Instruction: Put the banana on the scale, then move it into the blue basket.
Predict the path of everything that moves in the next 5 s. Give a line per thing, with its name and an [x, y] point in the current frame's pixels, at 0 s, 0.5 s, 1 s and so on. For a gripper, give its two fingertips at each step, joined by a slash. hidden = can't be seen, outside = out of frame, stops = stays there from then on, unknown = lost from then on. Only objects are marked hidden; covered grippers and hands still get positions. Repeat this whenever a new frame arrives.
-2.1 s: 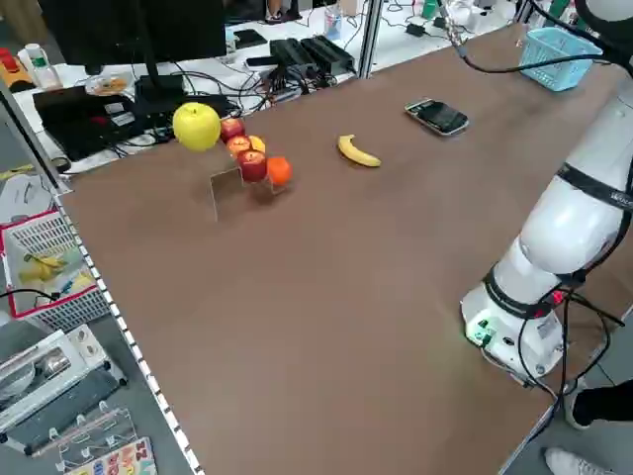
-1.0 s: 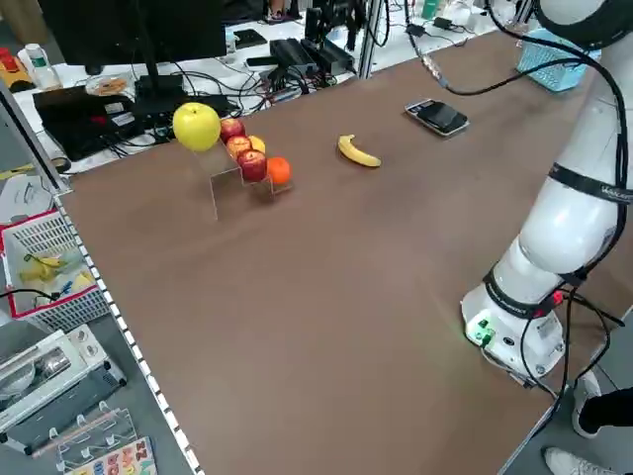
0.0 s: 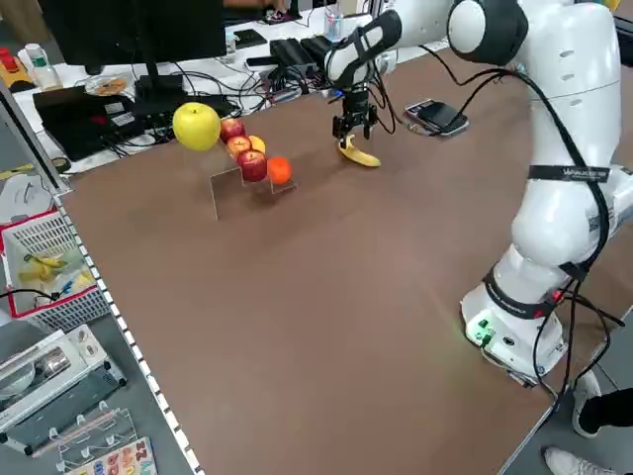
yellow banana: [357, 153] [365, 139] [372, 124] [380, 109] [401, 109] [422, 109] [439, 109] stops
left black gripper: [343, 148]/[367, 139] [353, 137]/[372, 127] [364, 126]/[376, 116] [374, 115]/[381, 105] [397, 115]/[404, 105] [420, 115]/[427, 105] [438, 110]/[444, 100] [431, 86]/[440, 75] [413, 63]/[426, 51] [350, 44]/[371, 33] outside

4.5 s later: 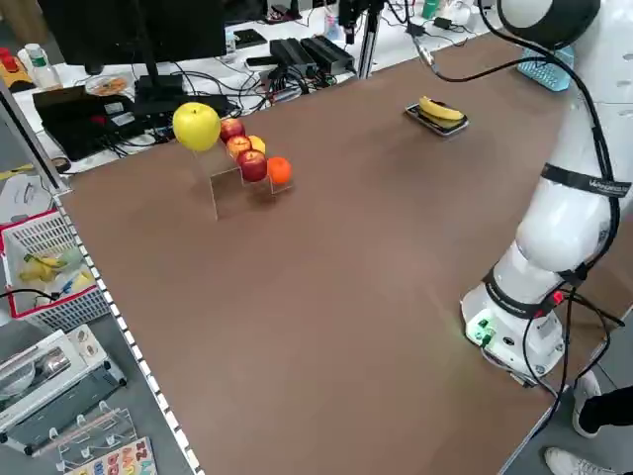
yellow banana: [439, 110] [439, 110] [439, 110] [439, 110] [439, 108] [441, 99] [483, 67] [552, 20] [553, 30] [554, 41] [554, 56]
right black gripper: outside outside [431, 99]/[443, 91] [429, 106]/[440, 98] [429, 110]/[437, 102] [430, 101]/[439, 94] [474, 70]/[483, 63] [547, 24]/[555, 17] [549, 32]/[558, 27] [551, 38]/[560, 33] outside

